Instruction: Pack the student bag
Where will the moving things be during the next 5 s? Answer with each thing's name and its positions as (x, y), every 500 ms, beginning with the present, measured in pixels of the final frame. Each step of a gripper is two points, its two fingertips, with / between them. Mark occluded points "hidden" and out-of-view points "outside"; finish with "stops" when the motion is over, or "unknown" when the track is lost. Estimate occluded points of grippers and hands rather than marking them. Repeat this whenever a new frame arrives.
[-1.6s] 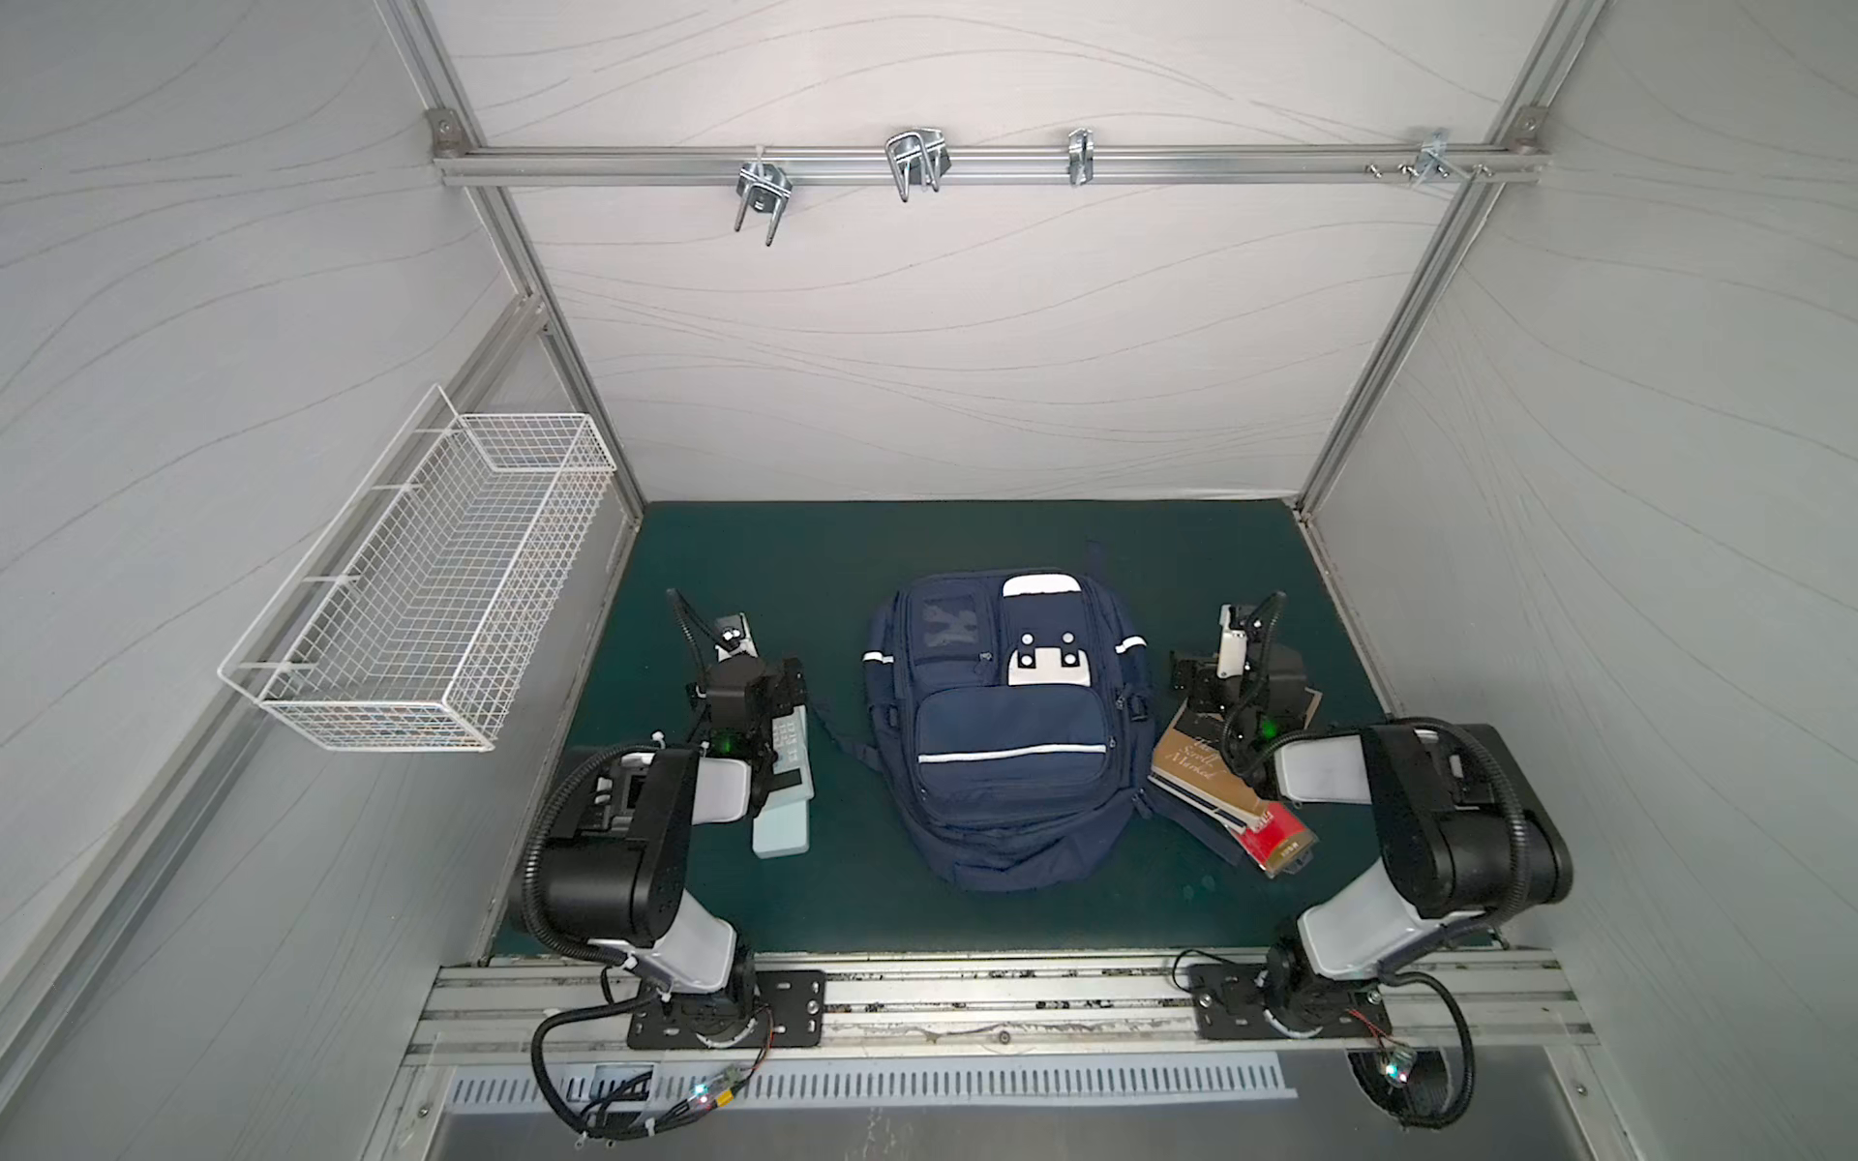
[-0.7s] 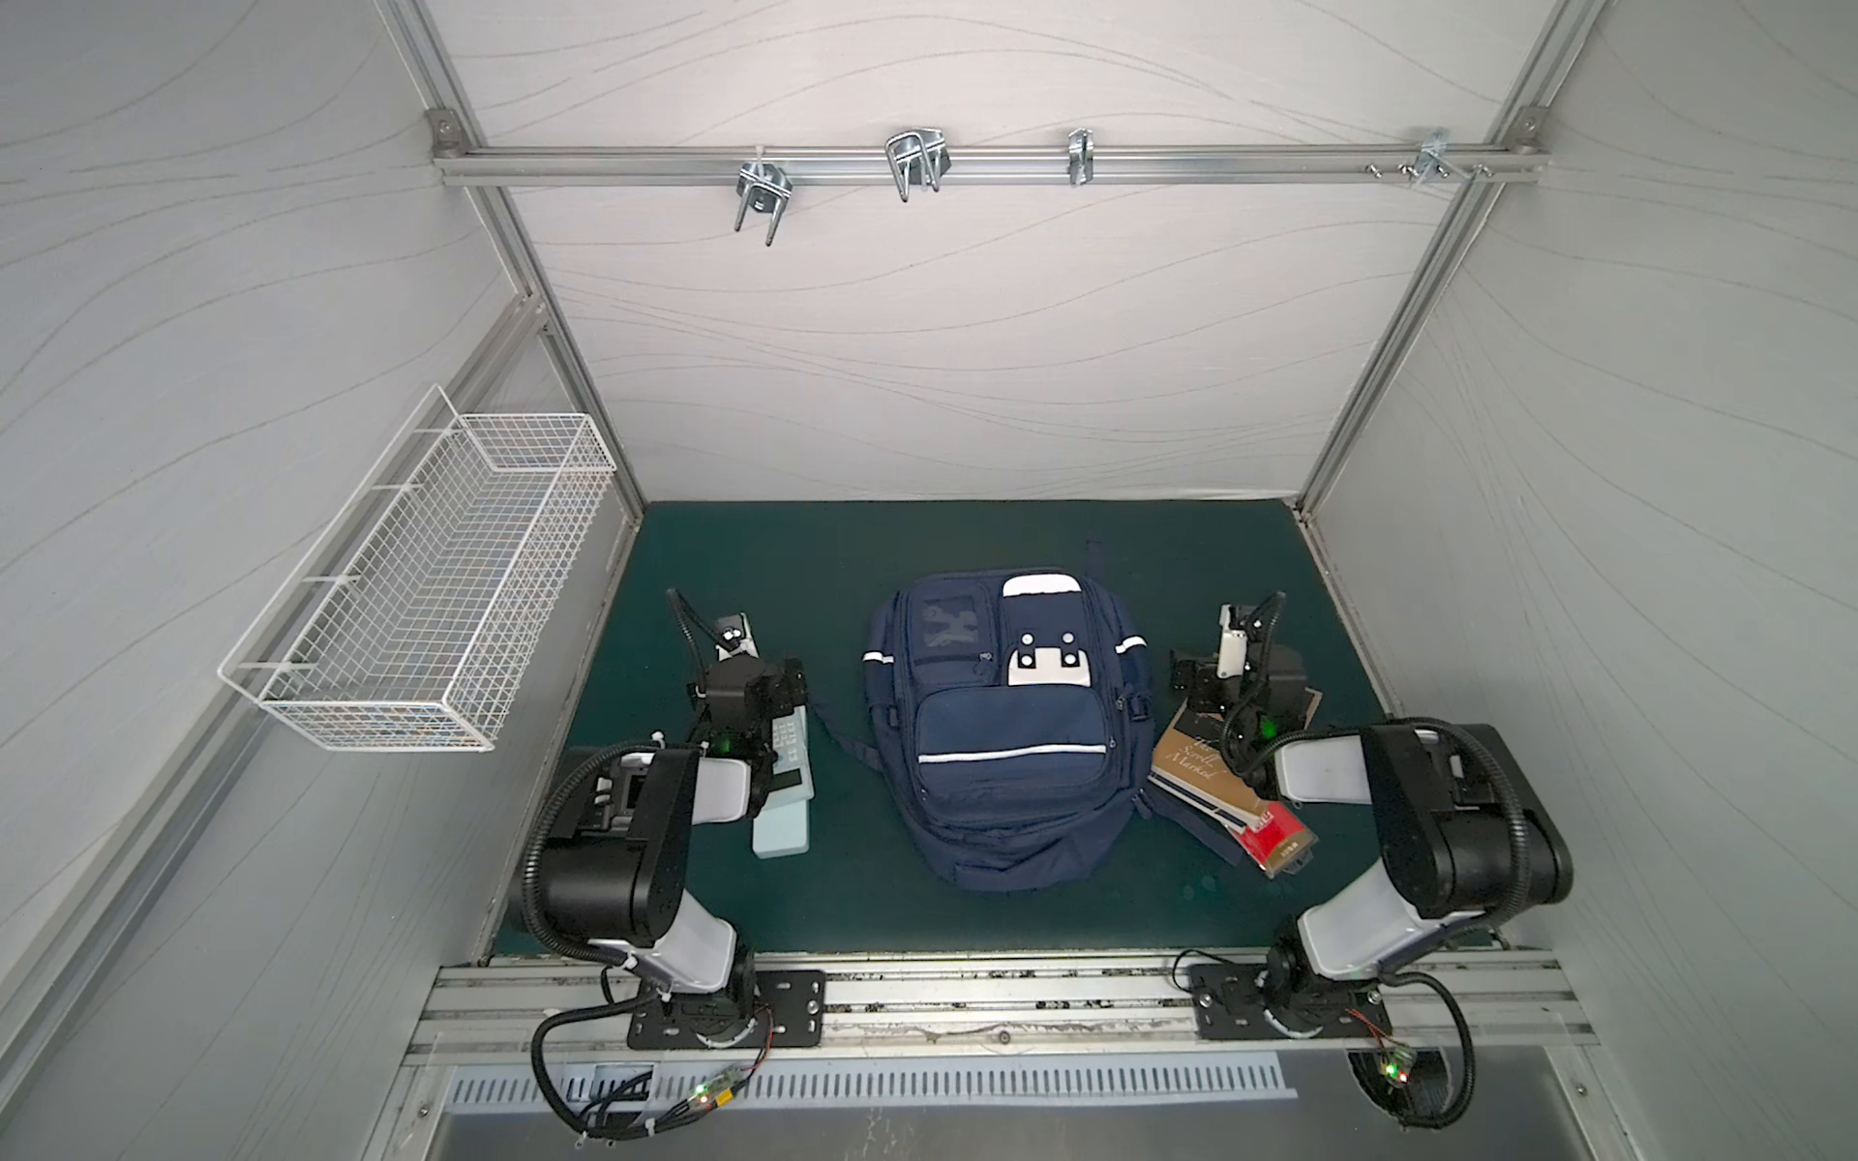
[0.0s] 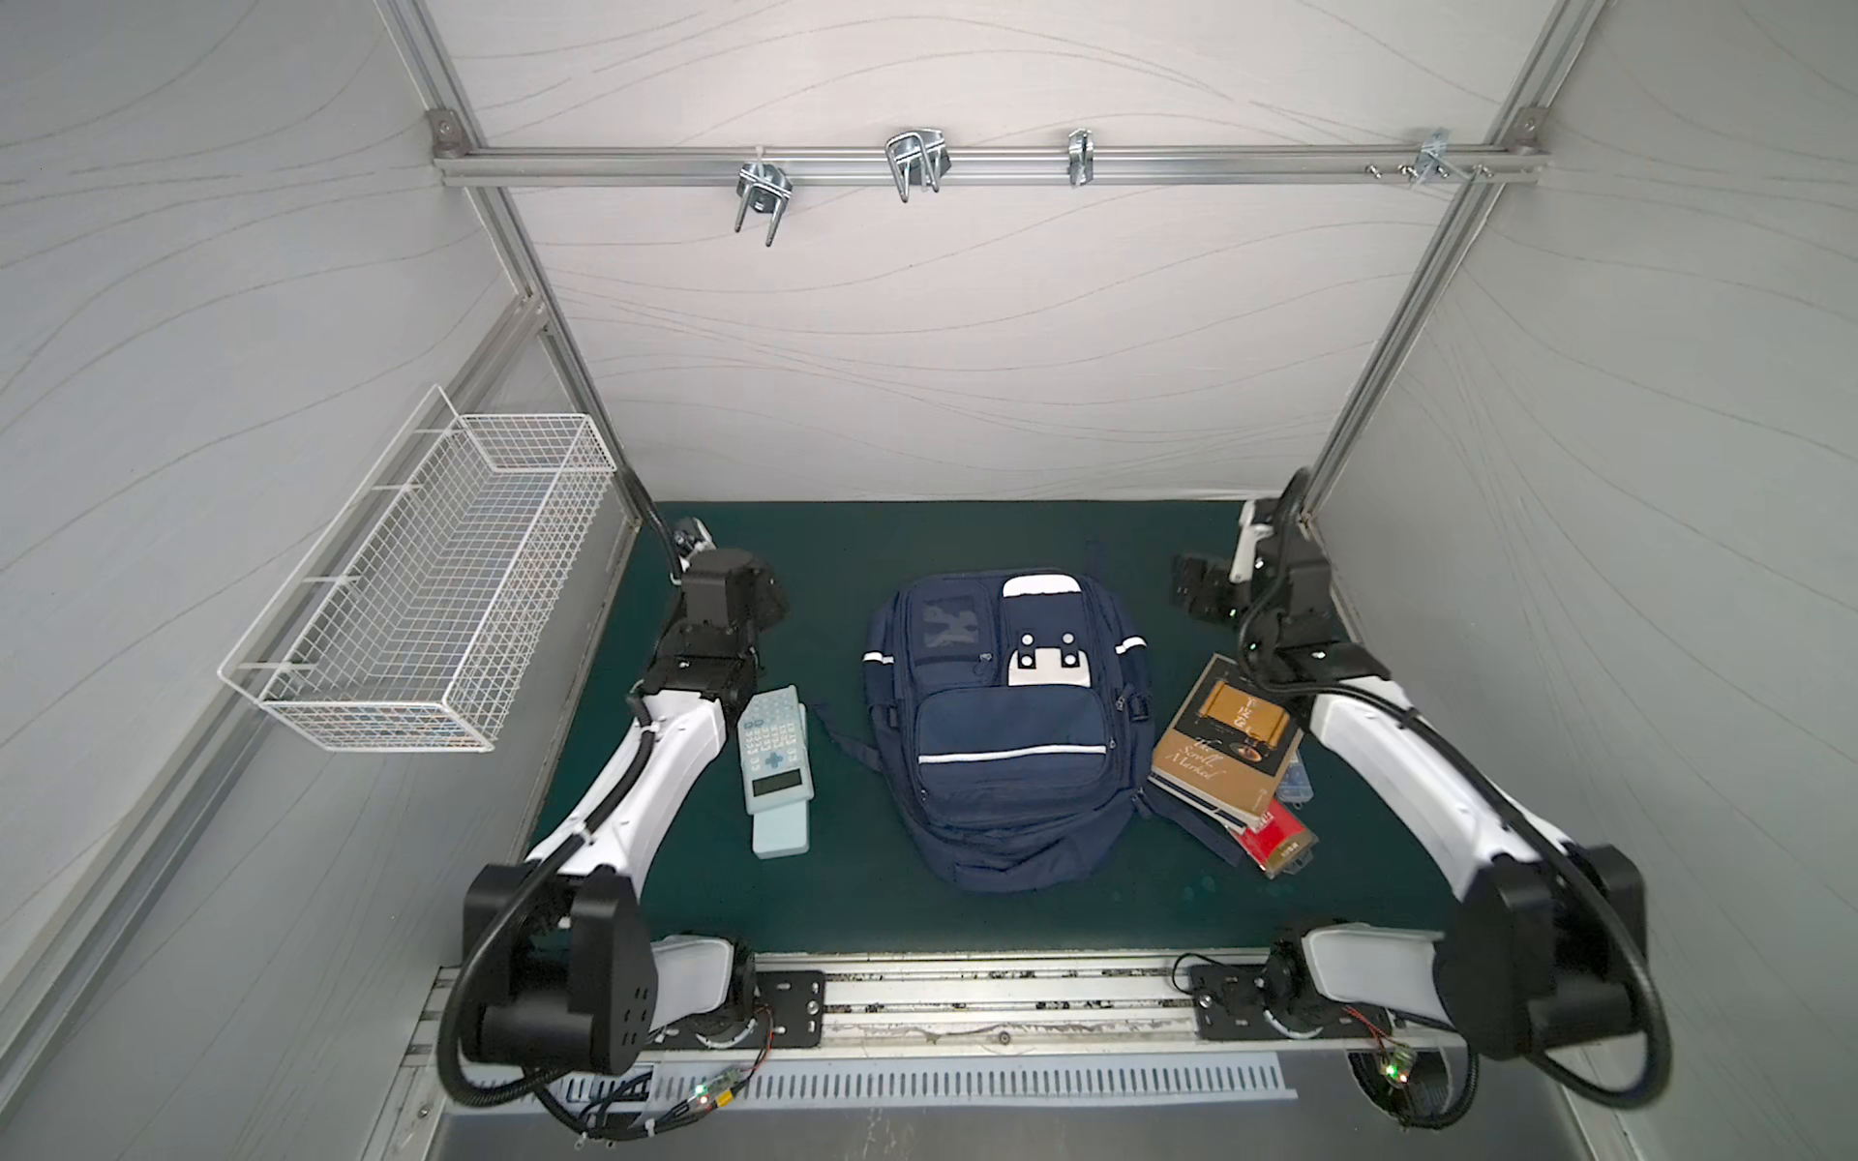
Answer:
navy backpack: (1007, 726) (1003, 710) (998, 694) (983, 659) (961, 610) (961, 610) (961, 615) (923, 624) stops
left gripper: (705, 595)/(784, 595) (785, 655)/(833, 662) (865, 716)/(883, 728) (904, 719)/(910, 734) (915, 685)/(923, 700) (948, 718)/(957, 731) (972, 723)/(978, 731) (970, 723)/(975, 731) (977, 723)/(987, 738) stops
right gripper: (1176, 583)/(1248, 586) (1127, 650)/(1176, 658) (1079, 716)/(1103, 729) (1072, 709)/(1087, 728) (1092, 653)/(1109, 679) (1066, 640)/(1077, 655) (1054, 659)/(1063, 668) (1016, 659)/(1025, 668) (1009, 668)/(1018, 677) stops

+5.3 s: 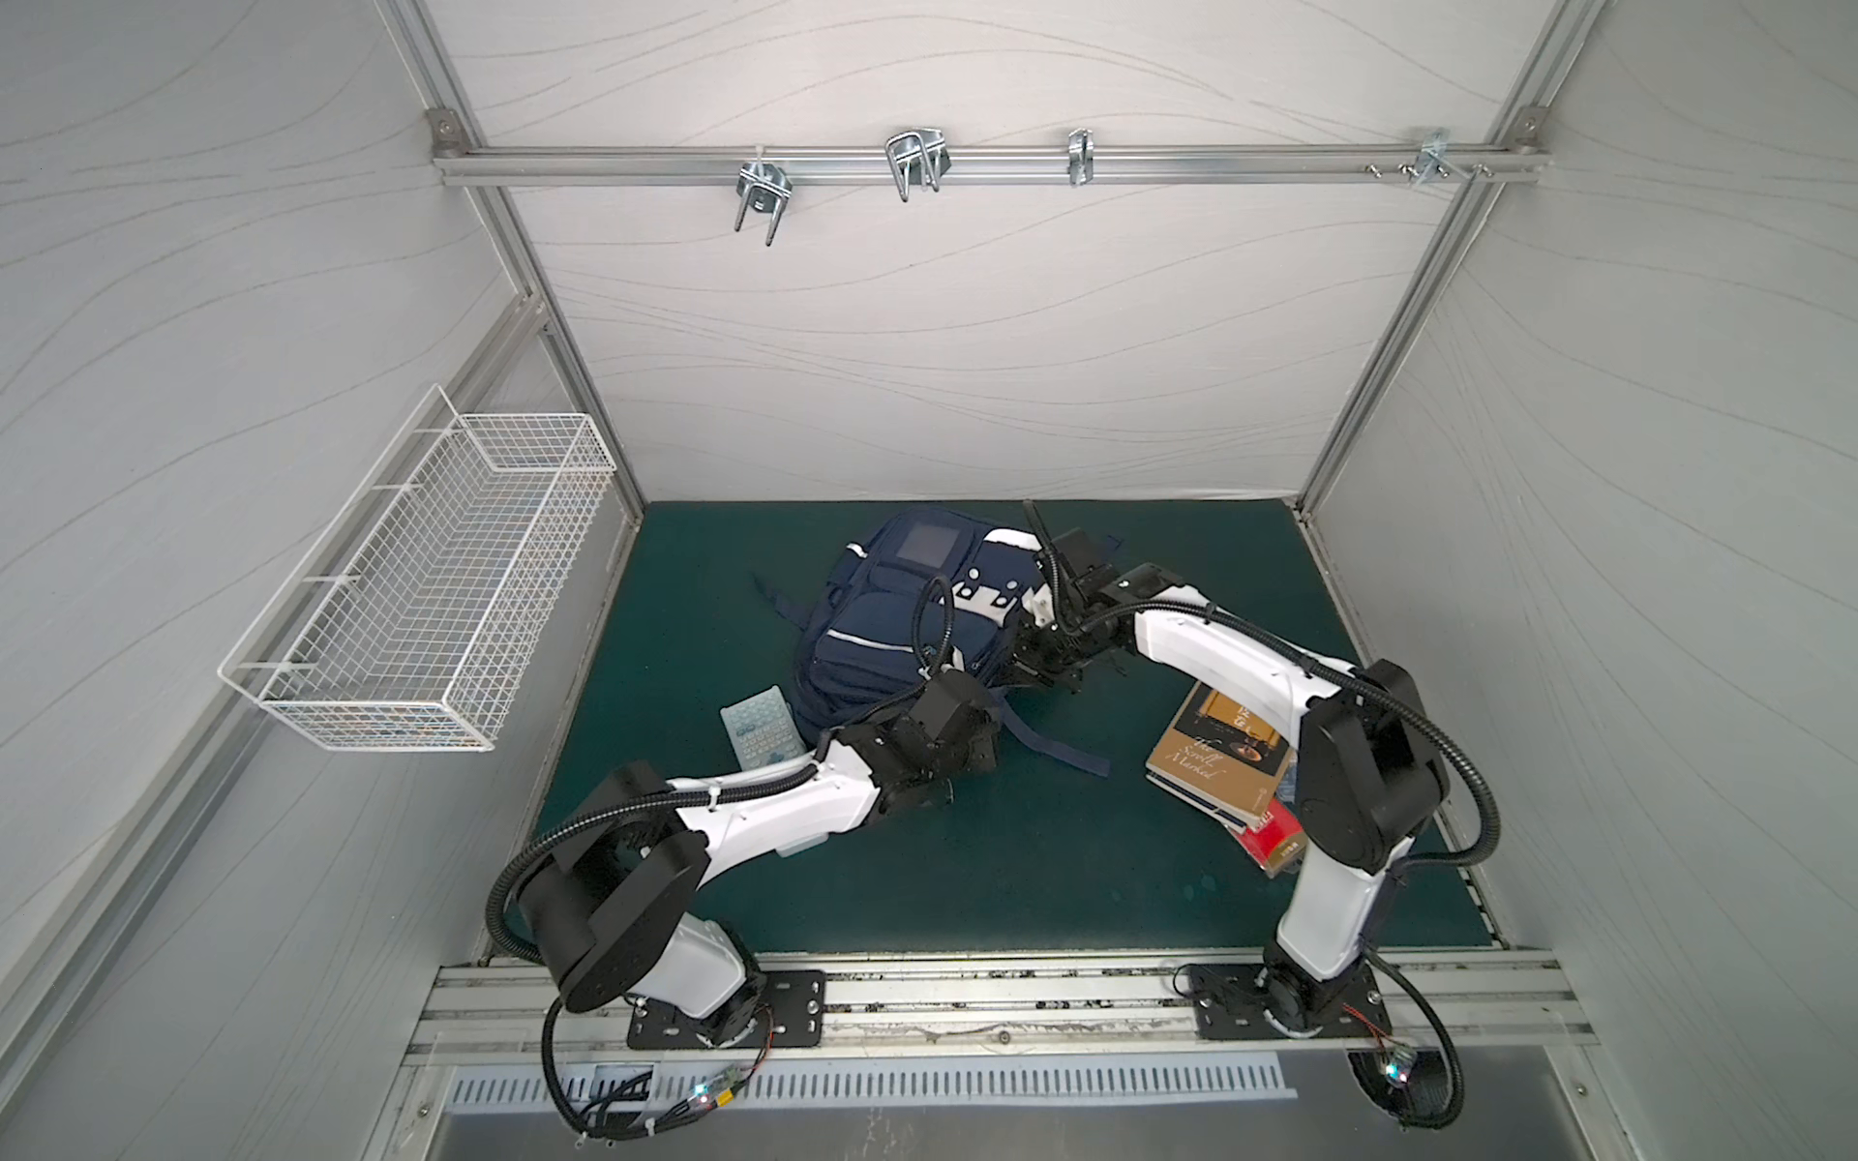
navy backpack: (920, 627) (942, 625) (957, 630) (961, 644) (963, 643) (969, 643) (977, 650) (982, 657) stops
left gripper: (987, 723)/(993, 731) (982, 723)/(987, 731) (978, 725)/(984, 734) (979, 731)/(985, 740) (982, 731)/(988, 740) (975, 734)/(981, 742) (958, 735)/(964, 744) (978, 746)/(983, 755) (979, 744)/(985, 753) (952, 734)/(958, 743) (926, 725)/(931, 733)
right gripper: (1004, 670)/(1013, 679) (1039, 652)/(1048, 661) (1057, 657)/(1067, 667) (1045, 692)/(1056, 706) (1042, 686)/(1051, 697) (1056, 680)/(1064, 688) (1069, 691)/(1078, 700) (1047, 720)/(1055, 729) (1043, 709)/(1052, 718) (1048, 700)/(1057, 708) (1053, 690)/(1062, 699)

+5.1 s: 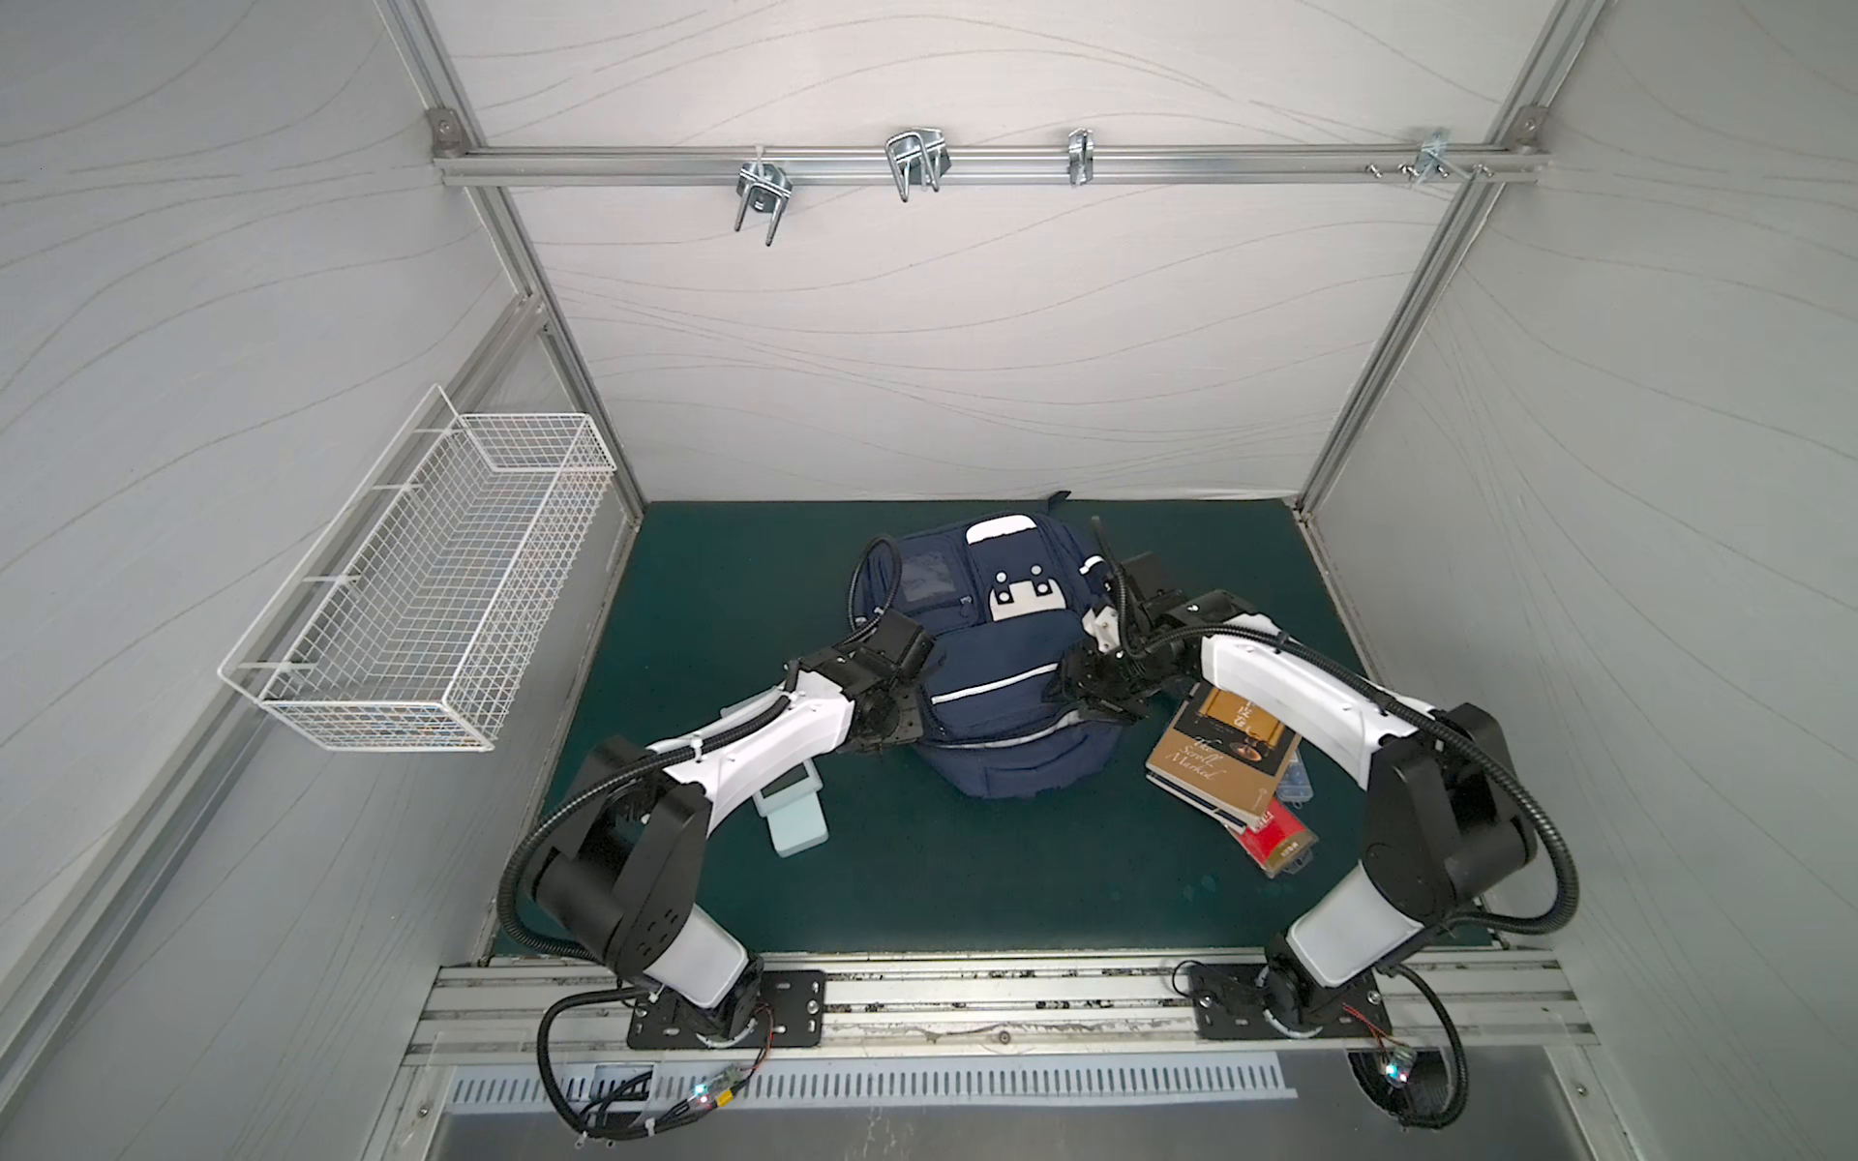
orange and black book: (1228, 740) (1228, 740) (1227, 739) (1225, 734) (1216, 731) (1198, 722) (1207, 718) (1203, 687) (1095, 627) (1057, 630) (1036, 639)
left gripper: (920, 723)/(926, 731) (930, 717)/(936, 729) (982, 719)/(982, 741) (1000, 725)/(1000, 742) (1007, 723)/(1007, 740) (1014, 719)/(1014, 738) (1029, 703)/(1029, 723) (1042, 669)/(1040, 686) (1059, 614)/(1053, 631) (1042, 607)/(1036, 621) (1022, 607)/(1019, 618)
right gripper: (1054, 688)/(1063, 697) (1204, 661)/(1224, 693) (1254, 715)/(1280, 752) (1247, 712)/(1270, 747) (1271, 693)/(1282, 725) (1255, 685)/(1266, 705) (1253, 669)/(1261, 682) (1242, 639)/(1247, 651) (1151, 582)/(1154, 595) (1115, 575)/(1118, 592) (1068, 615)/(1074, 630)

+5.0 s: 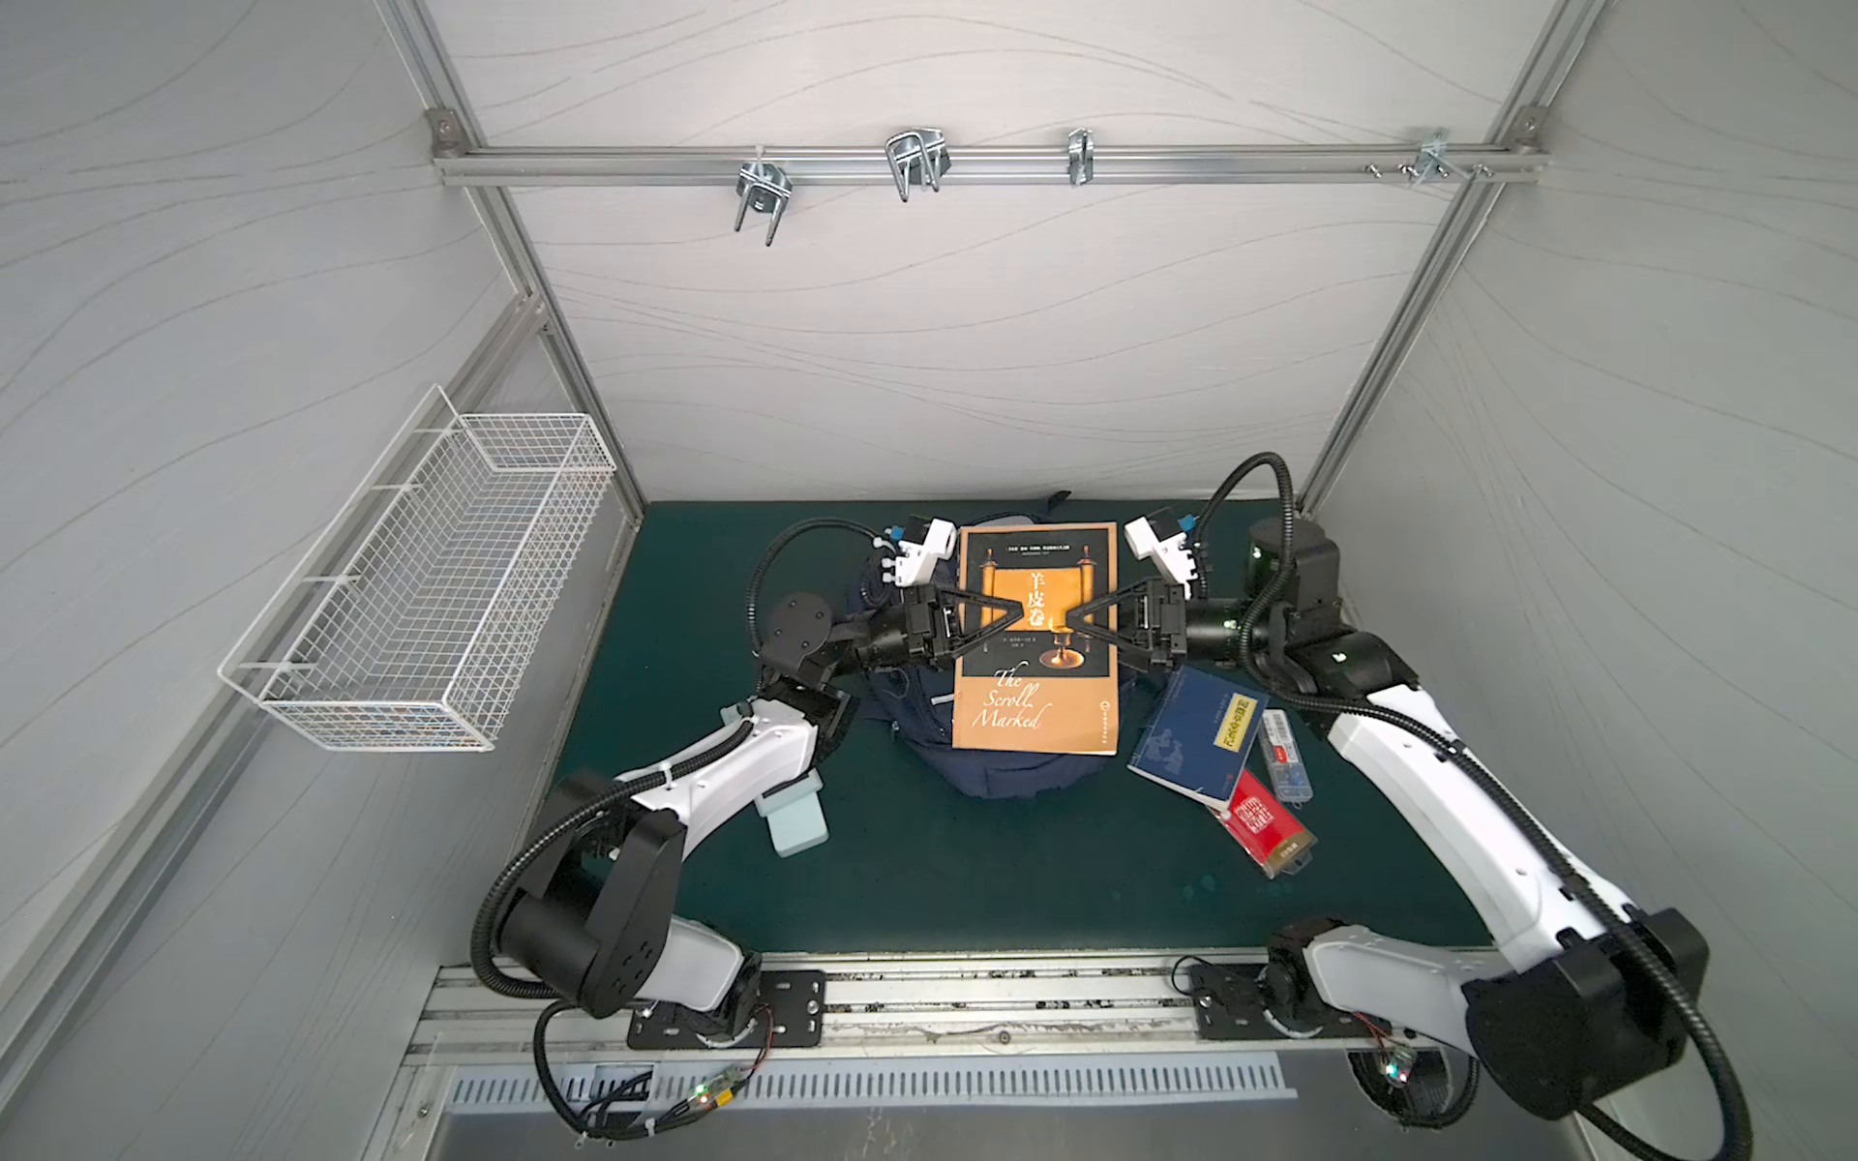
orange and black book: (1036, 639) (1036, 644) (1039, 652) (1026, 646) (1017, 639) (1019, 639) (1153, 624) (1196, 697) (1196, 708) (1190, 714) (1144, 731)
left gripper: (1022, 607)/(1019, 618) (1025, 612)/(1022, 621) (1027, 622)/(1024, 631) (1013, 619)/(1010, 628) (1002, 612)/(999, 621) (1004, 612)/(1002, 621) (1016, 636)/(1007, 668) (1057, 726)/(1039, 758) (1063, 717)/(1045, 743) (1054, 726)/(1048, 734) (1048, 653)/(1042, 662)
right gripper: (1068, 615)/(1074, 630) (1045, 650)/(1051, 659) (1052, 655)/(1058, 666) (1055, 633)/(1063, 649) (1046, 617)/(1054, 636) (1036, 627)/(1042, 636) (1167, 615)/(1170, 627) (1208, 688)/(1213, 700) (1205, 700)/(1211, 711) (1199, 705)/(1205, 717) (1155, 723)/(1161, 731)

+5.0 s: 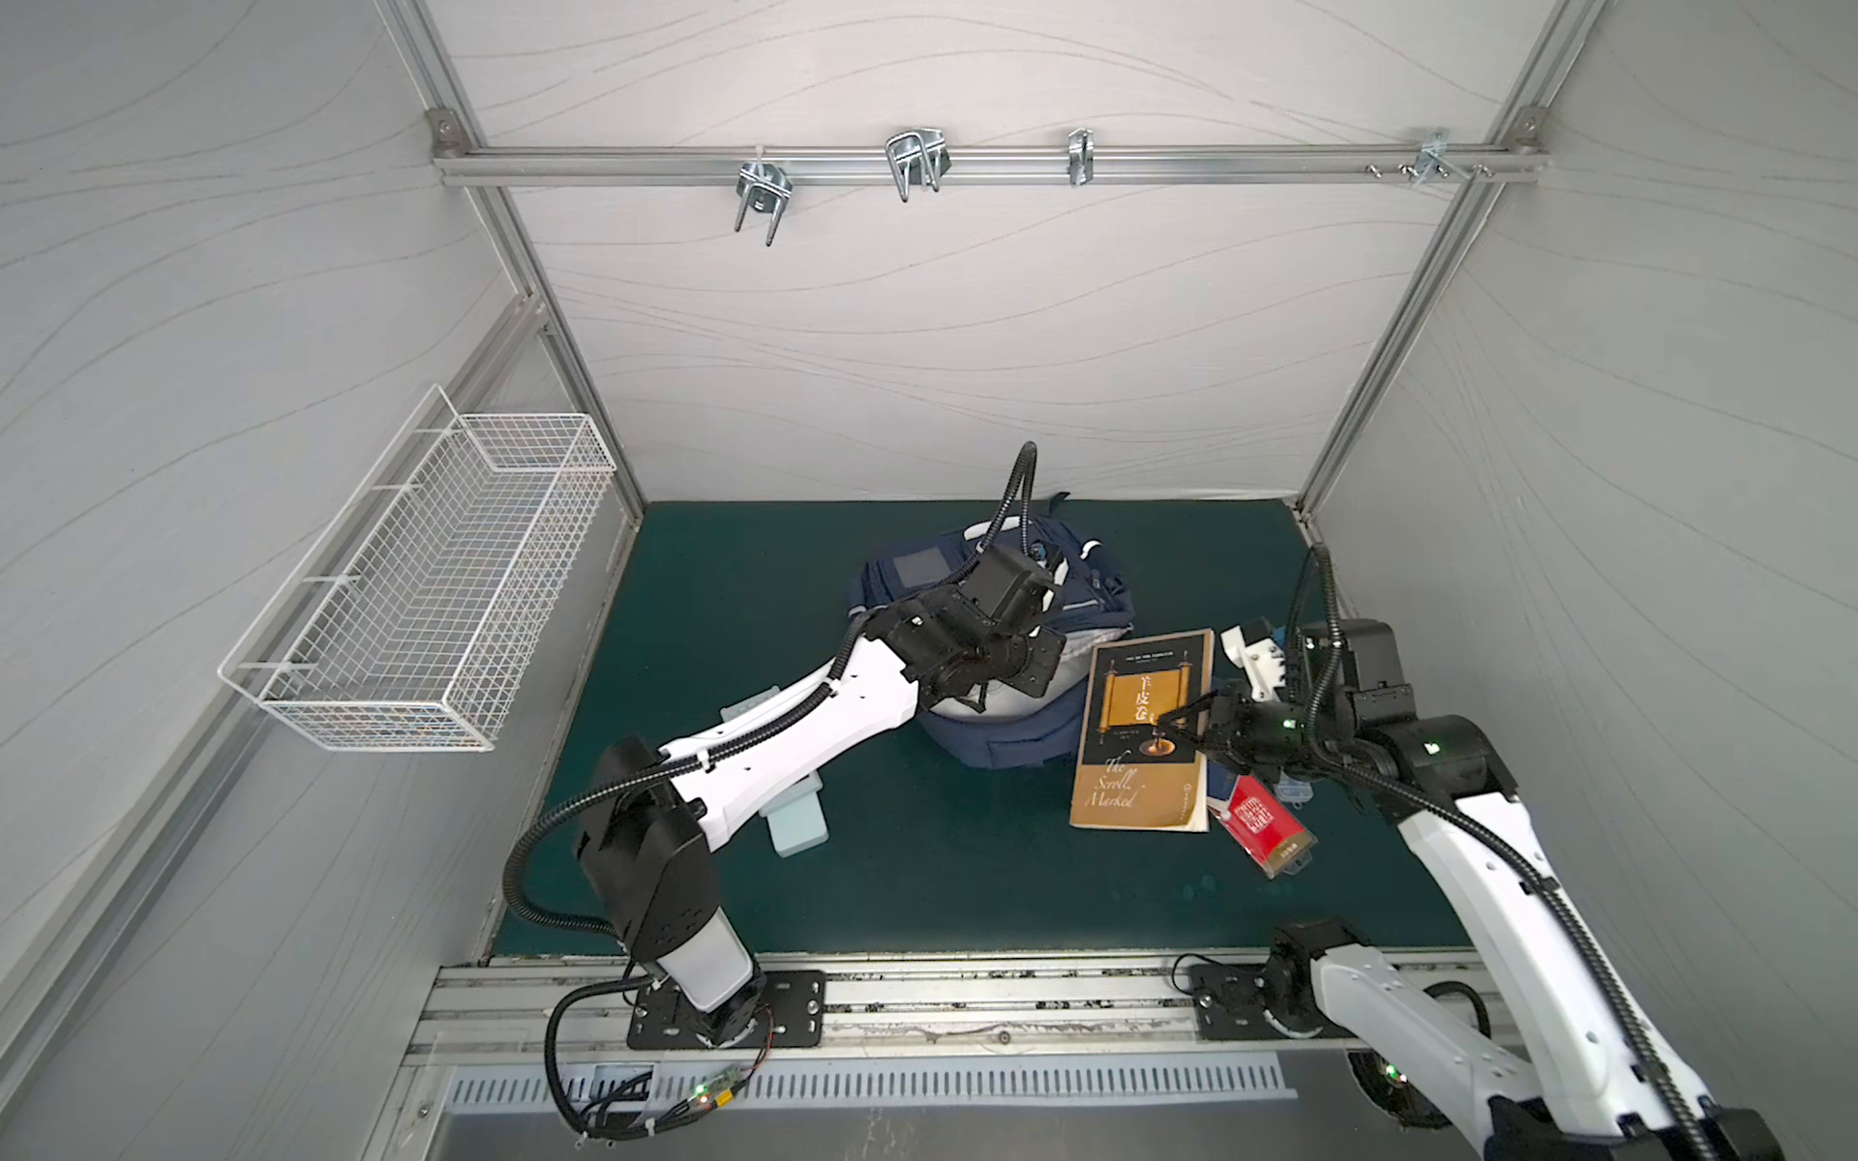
navy backpack: (996, 639) (999, 644) (993, 653) (961, 650) (961, 662) (955, 674) stops
orange and black book: (1144, 731) (1097, 734) (1051, 685) (984, 665) (975, 691) hidden hidden hidden hidden hidden hidden
blue book with yellow label: (1199, 734) (1199, 734) (1199, 734) (1199, 734) (1199, 734) (1199, 734) (1199, 734) (1199, 734) (1190, 727) (1187, 719) (1169, 681)
left gripper: (1048, 653)/(1042, 662) (1057, 647)/(1051, 656) (1063, 644)/(1057, 653) (1057, 636)/(1051, 644) (1051, 633)/(1045, 641) (1059, 685)/(1053, 693) (1064, 707)/(1058, 716) (1065, 708)/(1060, 717) (1065, 708)/(1060, 717) (1067, 702)/(1061, 713) (1076, 675)/(1067, 698)
right gripper: (1155, 723)/(1161, 731) (1115, 723)/(1121, 731) (1065, 676)/(1071, 685) (1025, 656)/(1031, 670) (1100, 647)/(1112, 676) (1198, 699)/(1216, 734) (1230, 720)/(1252, 754) (1227, 718)/(1245, 745) (1232, 712)/(1242, 728) (1234, 700)/(1242, 711) (1209, 653)/(1214, 664)

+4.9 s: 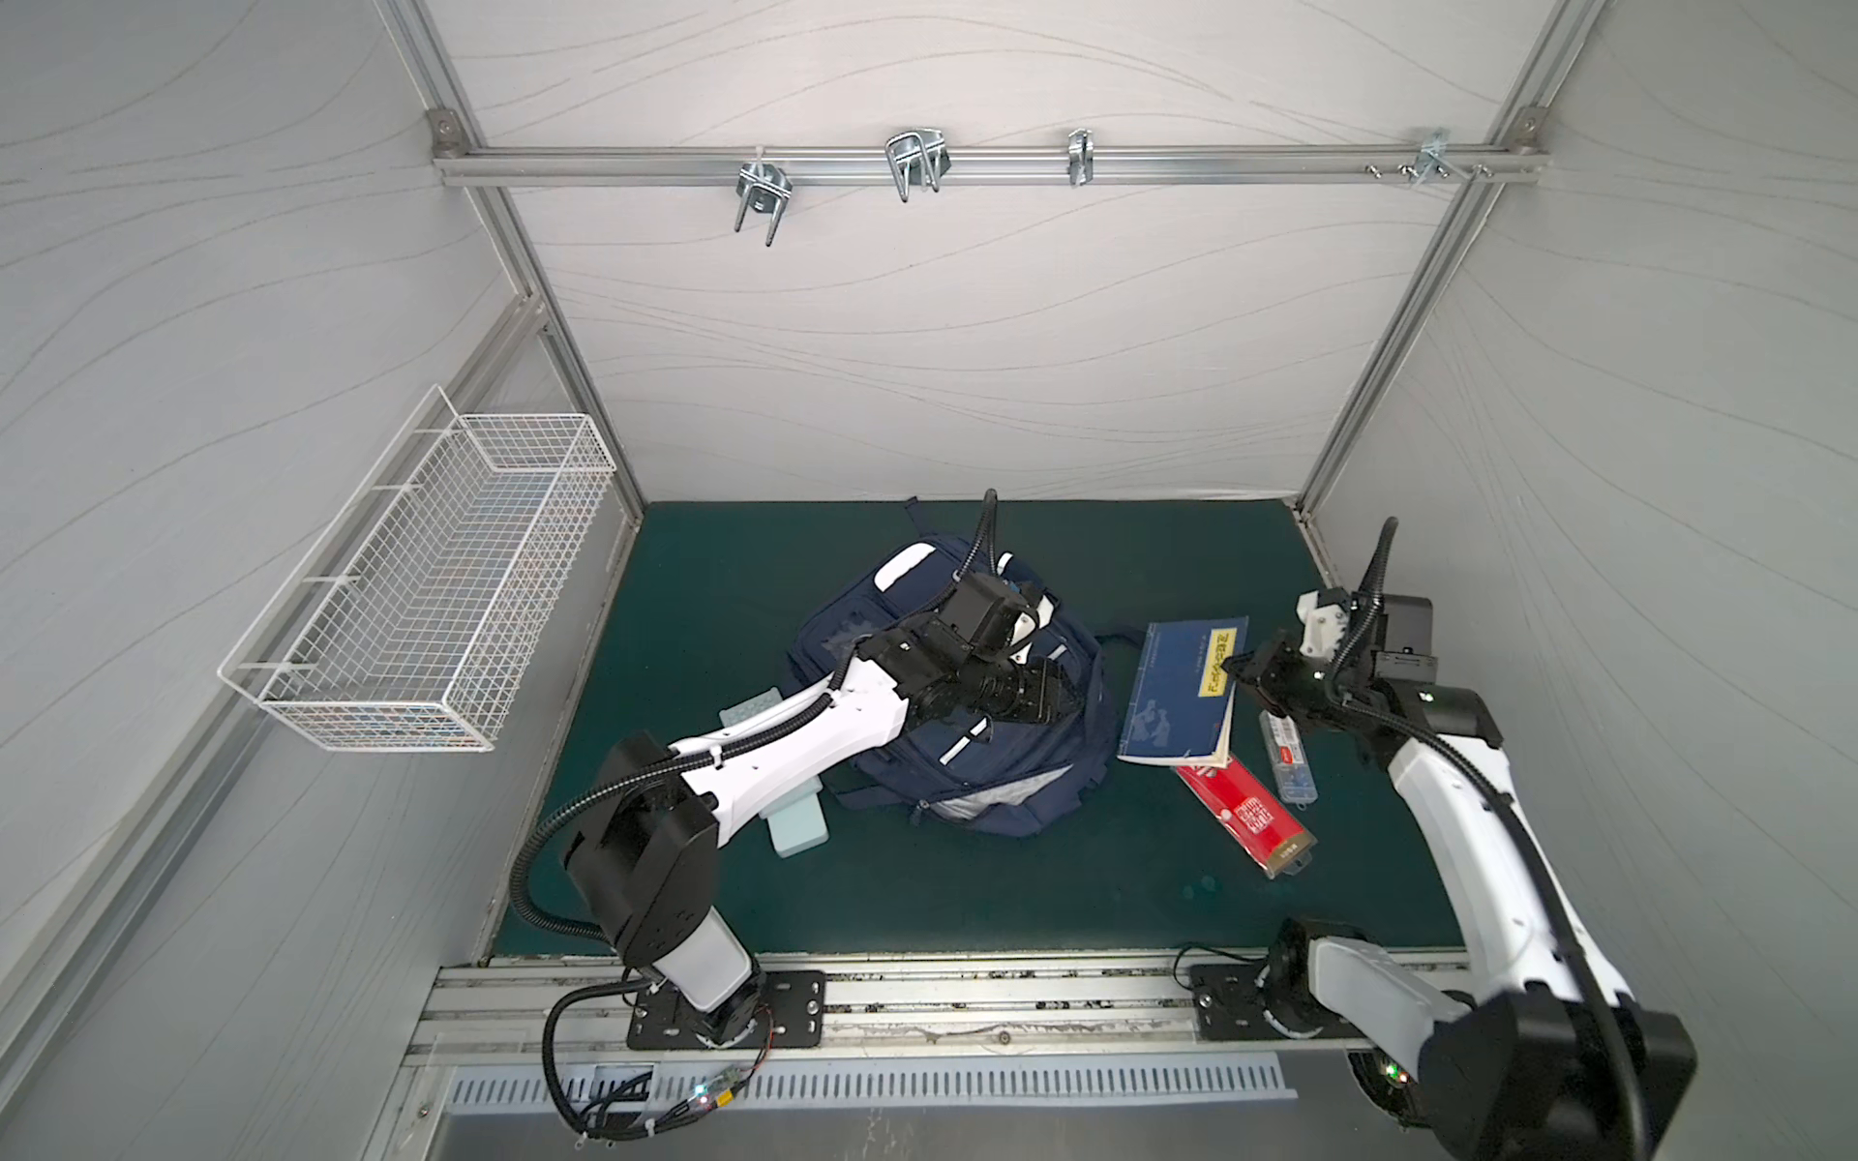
blue book with yellow label: (1184, 691) (1110, 640) (1083, 614) (1078, 589) (1077, 592) (1125, 606) (1207, 651) (1203, 708) (1154, 728) (1106, 749) (1055, 718)
left gripper: (1074, 688)/(1065, 711) (1081, 623)/(1073, 643) (1071, 593)/(1065, 607) (1064, 566)/(1060, 575) (1063, 568)/(1060, 577) (1064, 618)/(1058, 636) (1076, 709)/(1060, 740) (1086, 740)/(1063, 765) (1073, 717)/(1059, 734) (1060, 694)/(1054, 702) (1056, 686)/(1050, 695)
right gripper: (1222, 665)/(1228, 676) (1155, 607)/(1160, 616) (1132, 581)/(1137, 592) (1104, 596)/(1110, 610) (1097, 611)/(1103, 622) (1138, 623)/(1144, 632) (1209, 664)/(1215, 672) (1207, 722)/(1213, 730) (1163, 741)/(1168, 750) (1118, 760)/(1124, 769) (1069, 728)/(1075, 737)

